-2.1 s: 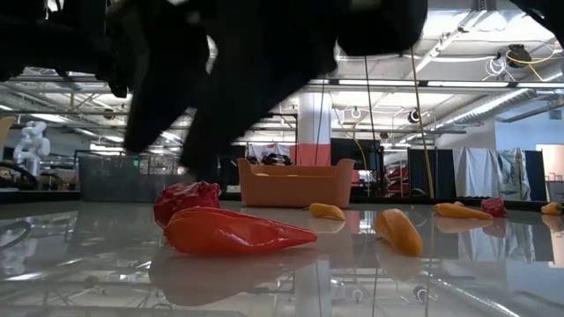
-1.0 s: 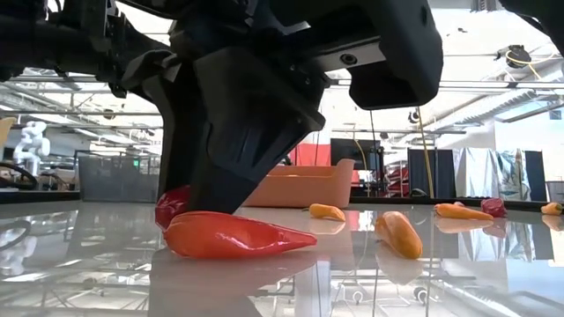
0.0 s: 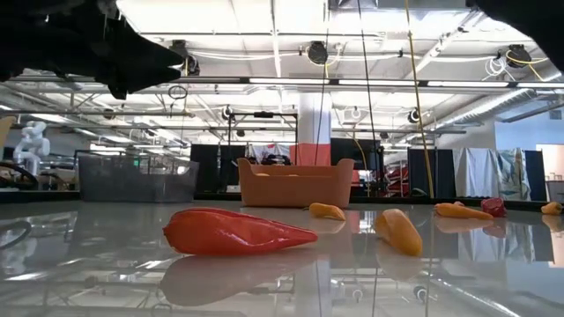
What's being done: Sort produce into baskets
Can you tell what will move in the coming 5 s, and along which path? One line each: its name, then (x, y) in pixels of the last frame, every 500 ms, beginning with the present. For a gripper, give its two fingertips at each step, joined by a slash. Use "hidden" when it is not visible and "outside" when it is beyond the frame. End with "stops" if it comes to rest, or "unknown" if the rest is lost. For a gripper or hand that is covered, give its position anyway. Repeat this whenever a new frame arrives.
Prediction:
wrinkled dark red pepper: (493, 208) (493, 208) (493, 208) (493, 208) (493, 208) (493, 208) (493, 208) (493, 208) (493, 208) (461, 188) (428, 169)
robot's right gripper: outside outside outside outside (262, 128)/(264, 133) (365, 126)/(356, 122) (468, 149)/(459, 143) (489, 181)/(466, 174) (518, 215)/(487, 207) (516, 222)/(490, 215) (466, 194)/(456, 191)

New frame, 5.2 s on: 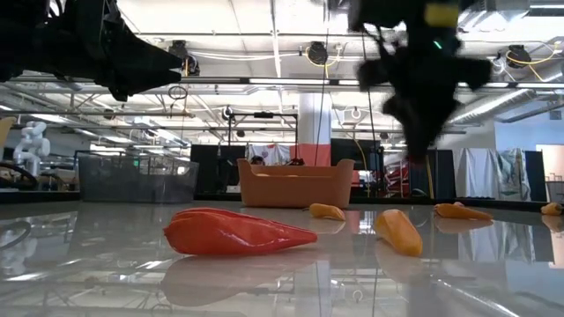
wrinkled dark red pepper: (415, 161) (212, 49) hidden hidden hidden hidden hidden hidden hidden hidden hidden
robot's left gripper: (181, 75)/(181, 61) (181, 75)/(181, 61) (181, 75)/(182, 61) (181, 75)/(182, 61) (181, 74)/(182, 61) (181, 74)/(182, 60) (181, 75)/(182, 62) (181, 75)/(182, 61) (224, 35)/(220, 8) (325, 74)/(331, 54) (342, 152)/(347, 153)
robot's right gripper: (416, 163)/(410, 163) (199, 49)/(201, 60) outside outside outside outside (99, 62)/(131, 91) (381, 73)/(367, 79) outside outside outside

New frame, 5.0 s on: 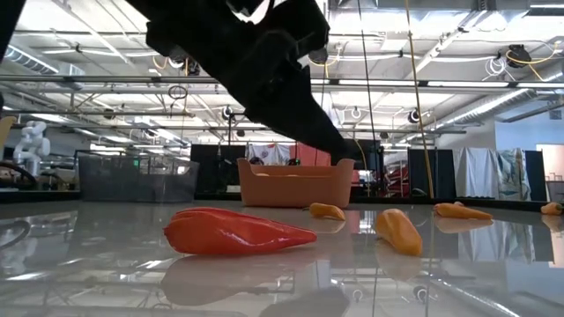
small yellow-orange pepper: (327, 211) (327, 211) (321, 212) (307, 212) (277, 193) (214, 152) (174, 145) (167, 188) (166, 196) stops
robot's left gripper: (342, 152)/(347, 153) (338, 169)/(338, 165) (341, 223)/(336, 228) (337, 227)/(335, 230) (308, 172)/(308, 171) (217, 125)/(217, 124) (179, 128)/(181, 128) (165, 141)/(172, 143) (188, 138)/(198, 135) (246, 76)/(246, 57) (335, 98)/(334, 84)
robot's right gripper: outside (516, 49)/(498, 78) (501, 30)/(481, 63) (501, 31)/(481, 63) (501, 32)/(481, 63) (500, 23)/(481, 60) (495, 21)/(477, 57) stops

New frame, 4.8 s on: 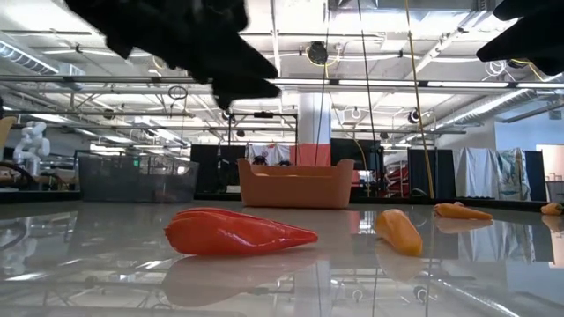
slender orange pepper: (462, 211) (462, 211) (456, 211) (450, 211) (446, 211) (446, 210) (420, 173) (264, 112) (173, 129) (157, 147) (152, 195)
robot's left gripper: (281, 92)/(278, 74) (445, 120)/(455, 116) (464, 200)/(478, 211) (460, 190)/(472, 201) (433, 209)/(442, 217) (437, 214)/(439, 216) (410, 175)/(410, 175) (257, 109)/(256, 108) (169, 127)/(169, 127) (151, 144)/(152, 146) (154, 143)/(155, 147)
robot's right gripper: (495, 20)/(477, 57) (497, 21)/(479, 58) (516, 23)/(489, 61) (516, 25)/(488, 61) (515, 25)/(487, 61) (516, 26)/(487, 61) (516, 26)/(488, 61) (514, 20)/(489, 59) (506, 35)/(483, 69) (435, 80)/(435, 96) (428, 93)/(430, 109)

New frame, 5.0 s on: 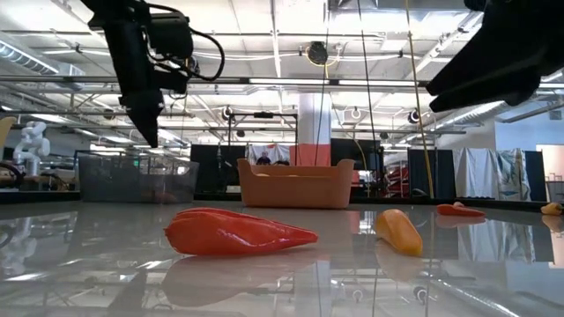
slender red pepper: (460, 210) (460, 210) (460, 210) (460, 210) (458, 210) (452, 210) (446, 210) stops
robot's left gripper: (154, 143)/(155, 147) (233, 104)/(237, 95) (348, 84)/(354, 70) (453, 118)/(476, 112) (460, 150)/(484, 149) (447, 172)/(470, 171) (441, 190)/(463, 195) (375, 132)/(386, 139) (280, 72)/(286, 76) (218, 0)/outside (171, 25)/(177, 23)
robot's right gripper: (428, 93)/(430, 109) (438, 62)/(437, 87) (451, 64)/(448, 92) (492, 22)/(476, 62) outside/(466, 15) outside/(453, 23) (441, 37)/(447, 62) (432, 79)/(450, 95) (434, 126)/(456, 133) (434, 173)/(458, 174) (438, 199)/(462, 197)

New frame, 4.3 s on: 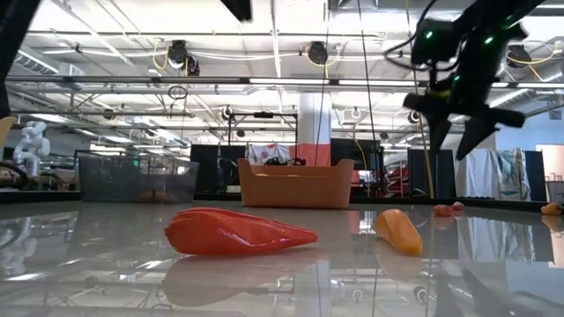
small pale red pepper: (458, 206) (458, 206) (458, 206) (442, 184) (402, 129) (362, 74) (335, 40) (330, 35) (326, 29) (325, 32) (326, 33)
robot's left gripper: (244, 23)/(250, 22) (182, 5)/(188, 3) (166, 57)/(171, 54) (166, 75)/(171, 73) (169, 73)/(174, 69) (221, 52)/(220, 33) (284, 38)/(280, 4) (326, 32)/outside (326, 41)/(327, 7) (324, 46)/(327, 20) (326, 35)/(326, 28)
robot's right gripper: (433, 157)/(456, 160) (435, 190)/(459, 190) (446, 204)/(471, 201) (458, 215)/(471, 213) (461, 211)/(461, 211) (385, 142)/(385, 142) (337, 34)/(337, 34) (333, 50)/(333, 50) (331, 38)/(331, 38) stops

